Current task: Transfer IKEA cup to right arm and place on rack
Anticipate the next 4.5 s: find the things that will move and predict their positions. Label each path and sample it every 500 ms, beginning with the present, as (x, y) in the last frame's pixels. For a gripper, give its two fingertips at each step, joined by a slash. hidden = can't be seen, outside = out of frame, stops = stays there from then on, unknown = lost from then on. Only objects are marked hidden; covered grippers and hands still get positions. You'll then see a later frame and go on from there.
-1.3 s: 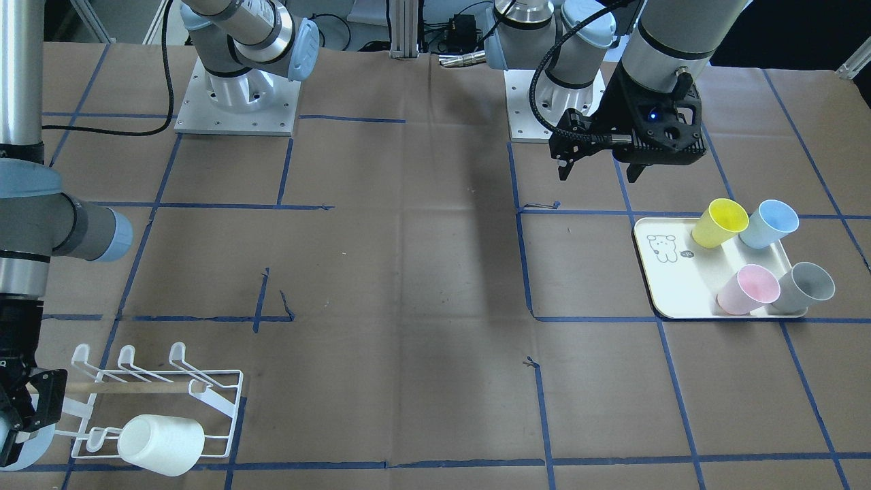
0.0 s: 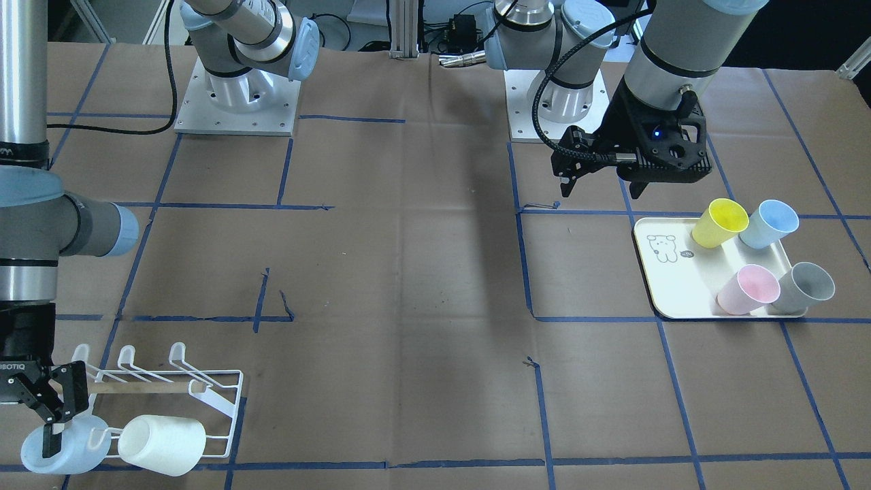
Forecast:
robot's right gripper: (48, 450)/outside (51, 408)/outside (112, 312)/(35, 318) (201, 219)/(131, 220) (241, 183)/(174, 184) (247, 175)/(180, 177) (252, 177)/(184, 176) (245, 175)/(174, 174) (250, 173)/(180, 172) (253, 172)/(183, 171)

